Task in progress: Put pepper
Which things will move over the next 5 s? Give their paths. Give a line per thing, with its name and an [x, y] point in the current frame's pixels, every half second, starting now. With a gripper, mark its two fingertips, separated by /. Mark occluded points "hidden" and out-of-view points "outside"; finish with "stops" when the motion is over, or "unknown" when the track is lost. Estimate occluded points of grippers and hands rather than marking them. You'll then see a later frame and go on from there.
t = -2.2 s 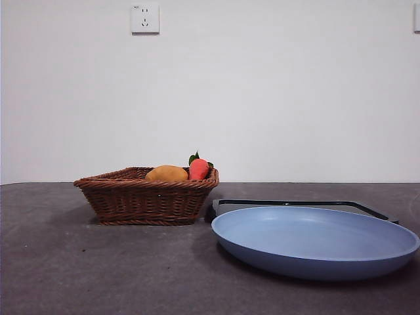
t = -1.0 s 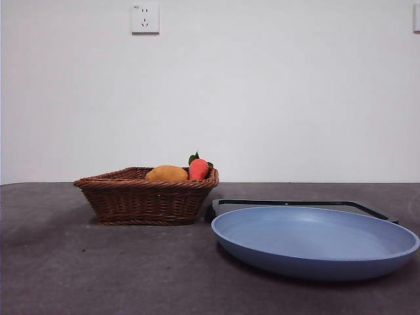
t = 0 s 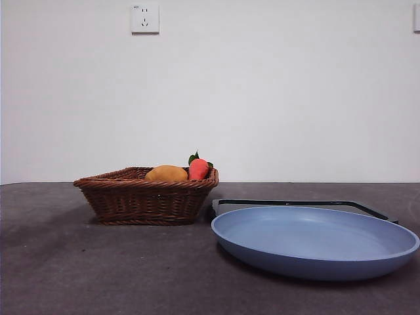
blue plate: [315, 243] [315, 243] [315, 243] [314, 240] [337, 155] [349, 114] [354, 98] [354, 98] [353, 99] [340, 110] [310, 149]
green pepper: hidden hidden hidden hidden hidden hidden hidden hidden hidden [178, 115] [273, 88]
left gripper: outside outside outside outside [81, 87]/[121, 72] [107, 135]/[147, 126] [137, 193]/[176, 191] [134, 205]/[170, 203] [146, 191]/[166, 191] [166, 115]/[195, 119] [256, 91]/[293, 92]
right gripper: outside outside [375, 197]/[410, 209] [375, 228]/[389, 233] [406, 141]/[411, 147] outside outside outside outside [410, 99]/[413, 105] [379, 148]/[385, 152]

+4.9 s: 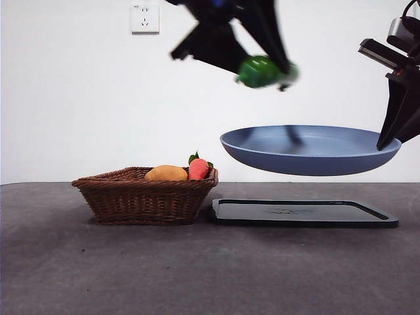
blue plate: [310, 150] [308, 149] [312, 154] [309, 175] [296, 198] stops
green pepper: [266, 72] [292, 137] [300, 144] [306, 169] [295, 195] [294, 199] stops
left gripper: [249, 75]/[288, 73] [275, 138]/[308, 146] [266, 122]/[305, 120] [255, 49]/[287, 27] outside outside outside outside outside outside outside
right gripper: [379, 149]/[385, 152] [378, 147]/[385, 151] [384, 150]/[391, 156] [374, 171]/[381, 177] [350, 196]/[361, 204] [359, 137]/[380, 147] outside outside outside outside outside

